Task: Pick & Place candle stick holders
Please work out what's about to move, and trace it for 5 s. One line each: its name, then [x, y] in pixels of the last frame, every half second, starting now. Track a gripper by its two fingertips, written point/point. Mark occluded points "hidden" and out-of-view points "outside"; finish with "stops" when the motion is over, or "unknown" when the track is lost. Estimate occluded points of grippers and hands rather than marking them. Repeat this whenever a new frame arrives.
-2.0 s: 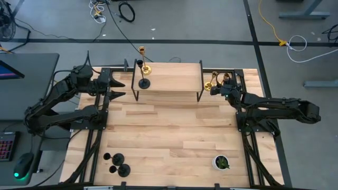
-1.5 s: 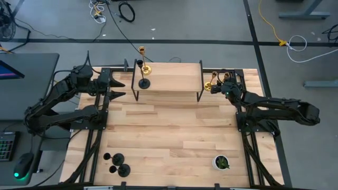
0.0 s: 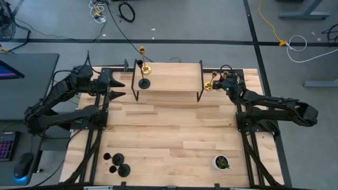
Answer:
gold candlestick holder: [222, 82] [222, 82] [222, 81] [221, 79] [224, 71] [224, 60] [209, 53] [187, 51] [177, 55] [172, 58] [170, 61]
robot's right gripper: [221, 77]/[227, 77] [220, 76]/[226, 76] [221, 76]/[222, 76] [222, 74]/[222, 74] [226, 66]/[227, 65] [227, 53]/[227, 53] [207, 46]/[208, 46] [186, 46]/[187, 45] [177, 49]/[178, 49] [171, 53]/[172, 53] [169, 57]/[169, 56]

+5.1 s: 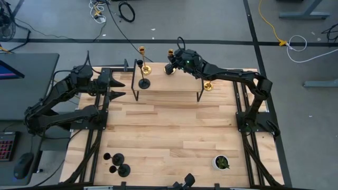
robot's right gripper: [169, 57]/[169, 56] [168, 58]/[169, 57] [167, 59]/[169, 58] [165, 61]/[169, 58] [165, 62]/[170, 57] [170, 63]/[175, 58] [180, 66]/[186, 60] [203, 73]/[209, 67] [219, 86]/[225, 81] [214, 91]/[220, 88] [211, 86]/[218, 84]

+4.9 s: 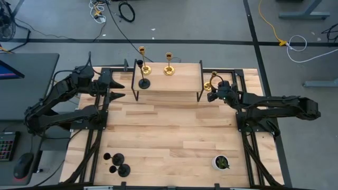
gold candlestick holder: [210, 82] [210, 82] [210, 82] [210, 82] [209, 81] [208, 81] [208, 81] [208, 80] [208, 81] [207, 83] [203, 86]
robot's right gripper: [211, 87]/[218, 85] [211, 84]/[217, 82] [208, 82]/[215, 80] [207, 80]/[214, 79] [207, 80]/[210, 80] [209, 80]/[209, 80] [207, 82]/[208, 82] [206, 79]/[210, 78] [207, 76]/[211, 75] [209, 76]/[209, 76] [206, 82]/[206, 82]

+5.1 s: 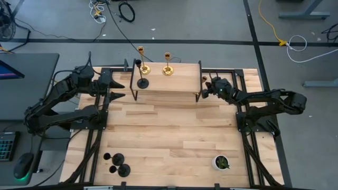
gold candlestick holder: [203, 86] [202, 86] [201, 86] [201, 86] [200, 87] [202, 85] [202, 78] [201, 69] [199, 60] [190, 62] [188, 63]
robot's right gripper: [205, 83]/[206, 83] [201, 87]/[204, 85] [198, 86]/[203, 82] [195, 86]/[199, 83] [198, 85]/[198, 84] [200, 83]/[201, 83] [209, 78]/[209, 78] [213, 66]/[213, 66] [202, 58]/[202, 58] [188, 61]/[188, 61] [185, 65]/[186, 65]

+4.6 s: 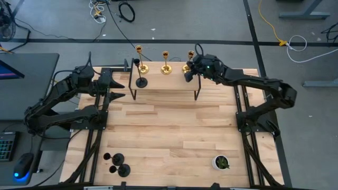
robot's left gripper: [126, 88]/[126, 95] [126, 88]/[126, 95] [126, 88]/[126, 95] [126, 88]/[126, 95] [126, 88]/[126, 95] [126, 88]/[126, 95] [126, 88]/[126, 95] [125, 89]/[125, 96] [126, 95]/[125, 102] [132, 110]/[129, 116] [132, 129]/[129, 134]
robot's right gripper: [187, 63]/[187, 63] [185, 65]/[185, 65] [187, 65]/[187, 64] [186, 63]/[186, 63] [185, 64]/[185, 64] [184, 65]/[187, 63] [183, 65]/[188, 61] [187, 65]/[192, 61] [204, 77]/[208, 72] [211, 83]/[215, 79] [209, 89]/[212, 84]

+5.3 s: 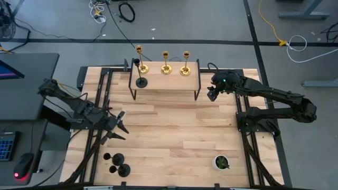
black candlestick holder: [115, 159] [115, 159] [115, 159] [115, 159] [115, 159] [115, 159] [115, 159] [120, 151] [126, 139] [134, 125] [142, 110]
robot's left gripper: [129, 134]/[126, 139] [122, 140]/[119, 145] [117, 145]/[113, 150] [114, 152]/[110, 157] [114, 155]/[110, 160] [117, 159]/[112, 163] [116, 160]/[114, 163] [120, 155]/[120, 155] [123, 141]/[123, 142] [134, 125]/[134, 125] [144, 106]/[144, 106]

